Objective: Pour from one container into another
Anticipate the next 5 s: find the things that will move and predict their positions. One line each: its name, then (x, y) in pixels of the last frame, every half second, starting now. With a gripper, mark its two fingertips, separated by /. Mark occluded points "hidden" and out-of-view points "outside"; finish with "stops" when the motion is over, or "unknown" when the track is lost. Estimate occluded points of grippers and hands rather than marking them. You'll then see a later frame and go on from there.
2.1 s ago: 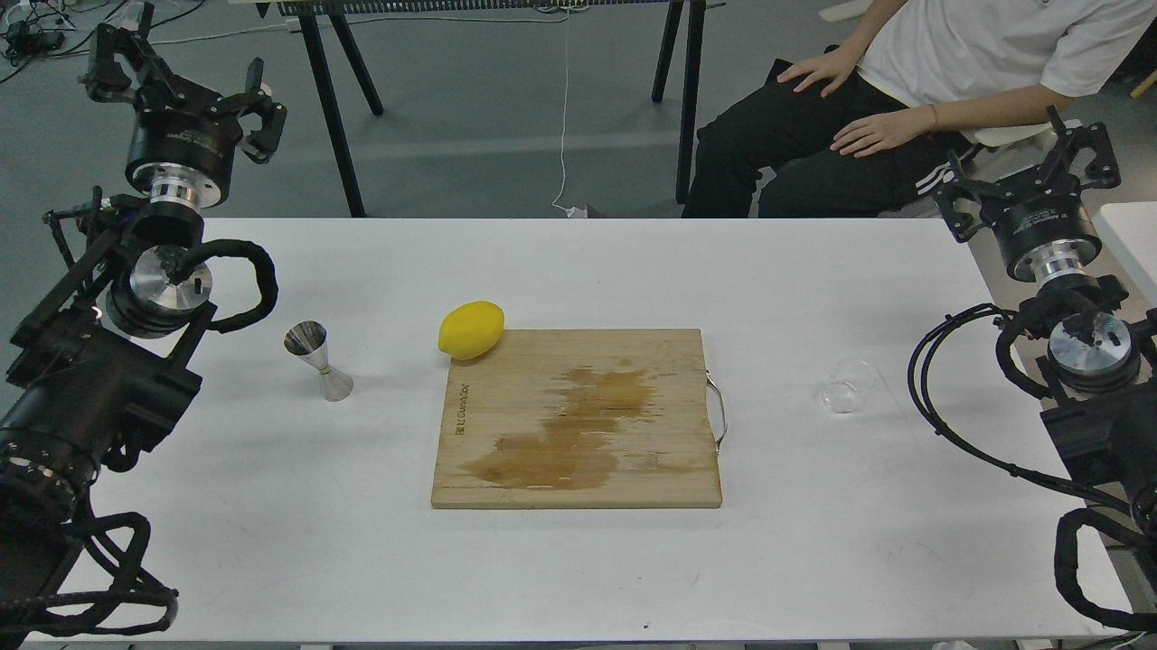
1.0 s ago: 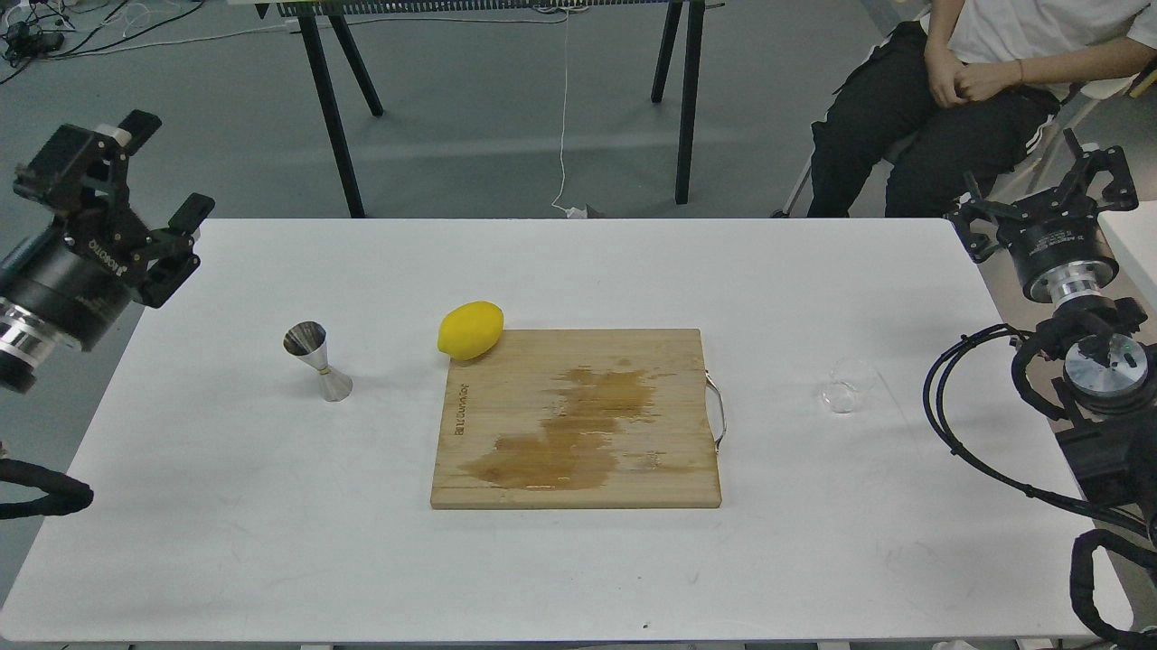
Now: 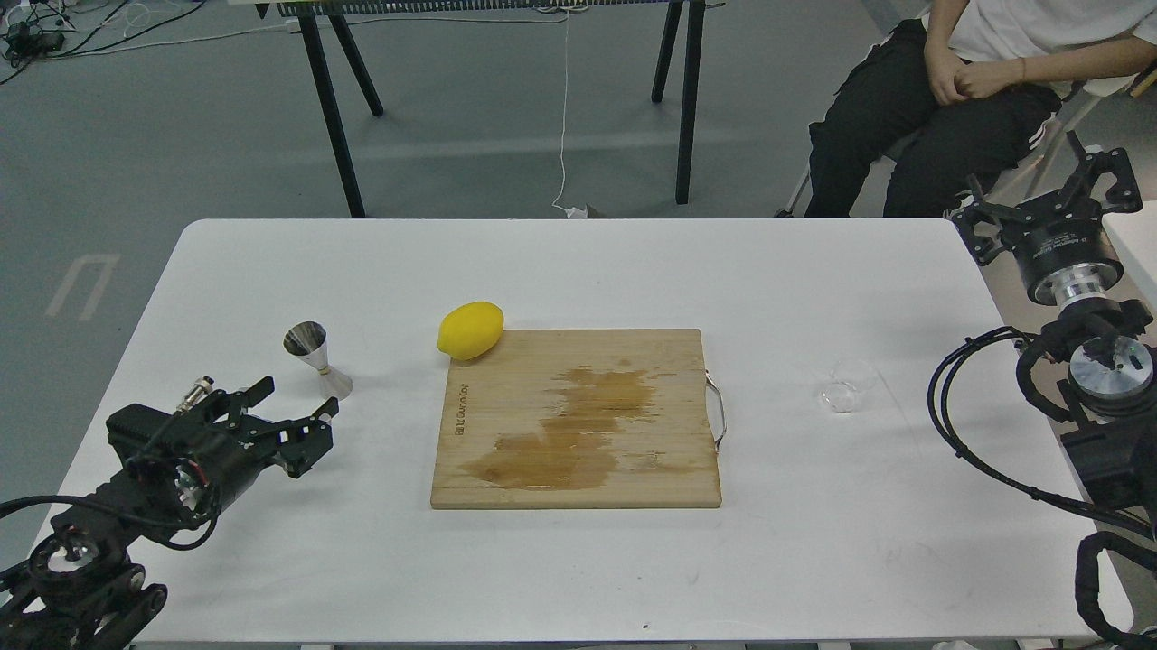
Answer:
steel jigger: (318, 359) (318, 359) (366, 326) (455, 262) (575, 300) (603, 352) (605, 367) (603, 371) stops
robot's left gripper: (329, 410)/(272, 391) (344, 382)/(302, 372) (318, 366)/(315, 365) (396, 252)/(393, 251) (614, 346)/(612, 344) (589, 379)/(586, 376) (606, 388)/(592, 375) (609, 386)/(584, 364) (626, 386)/(578, 344) (668, 290)/(607, 248) outside/(436, 62)
robot's right gripper: (1063, 143)/(971, 181) (1063, 142)/(971, 180) (1064, 143)/(972, 181) (1072, 144)/(979, 182) (1106, 145)/(1009, 183) (1103, 150)/(1008, 188) (1107, 148)/(1011, 186) (1107, 148)/(1011, 186) (1108, 146)/(1012, 184) (1115, 143)/(1017, 183) (1135, 148)/(1036, 185)

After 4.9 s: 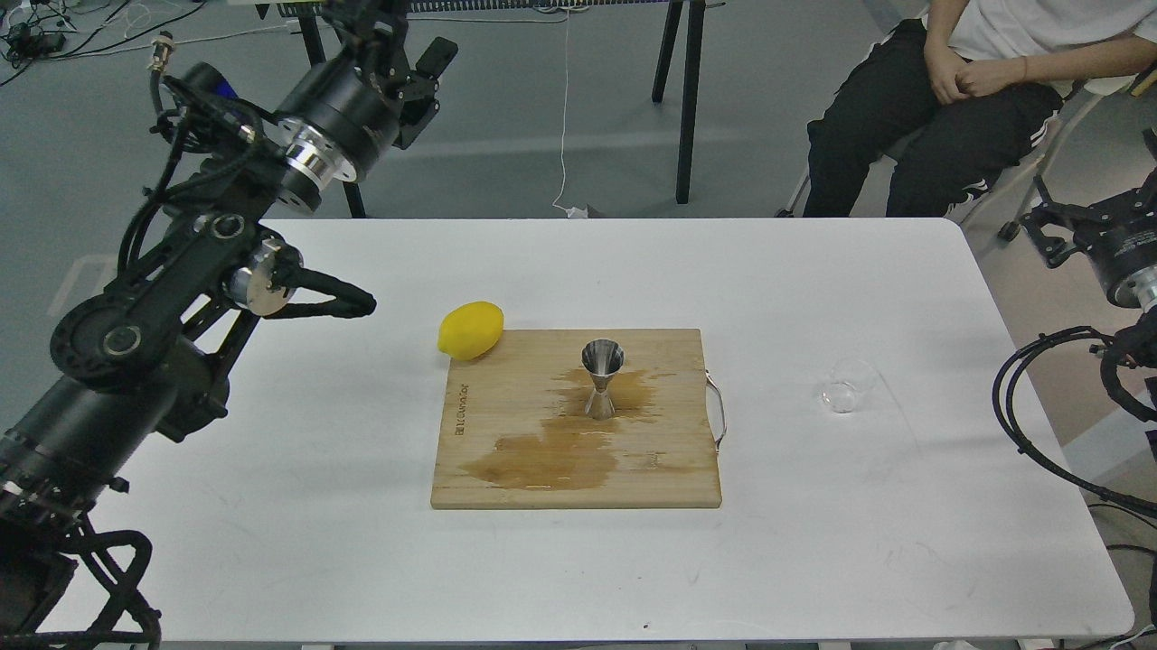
small clear glass cup: (846, 386) (846, 386) (846, 386) (846, 386) (846, 386) (842, 379) (781, 330) (652, 270) (625, 279) (625, 294) (625, 306)
robot's left gripper: outside/(450, 67) (188, 55)/(287, 104) (160, 110)/(257, 152) (132, 104)/(233, 148) (114, 101)/(216, 146) (88, 96)/(194, 140) (76, 93)/(183, 139) (64, 91)/(172, 137) (59, 89)/(168, 136) (55, 88)/(165, 135) (47, 86)/(158, 132)
robot's right gripper: (1138, 142)/(1039, 182) (1065, 244)/(973, 277) (985, 374)/(909, 391) (895, 402)/(829, 417) (872, 385)/(818, 398) (852, 382)/(822, 389) (818, 295)/(790, 308) (655, 254)/(636, 285) (626, 263)/(618, 298) (628, 287)/(629, 320) (623, 288)/(627, 319)

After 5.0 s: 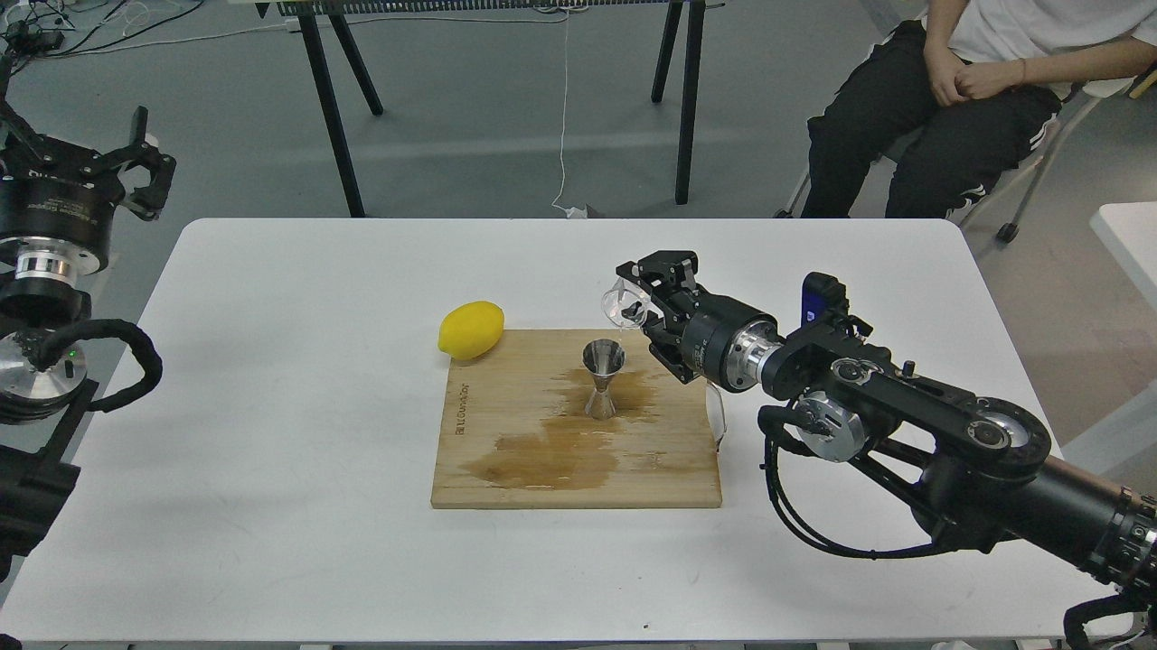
small clear glass cup: (625, 305) (609, 320) (609, 325) (613, 323) (607, 316) (610, 303) (632, 313) (748, 301) (835, 378) (854, 401) (860, 403)
robot's right gripper: (623, 287)/(627, 318) (602, 301)/(610, 329) (602, 304)/(614, 329) (605, 304)/(619, 326) (595, 312)/(611, 330) (593, 306)/(613, 318) (615, 299)/(629, 321) (758, 285)/(742, 316) (839, 377)/(814, 396) (857, 396)/(823, 419) (873, 389)/(830, 416)

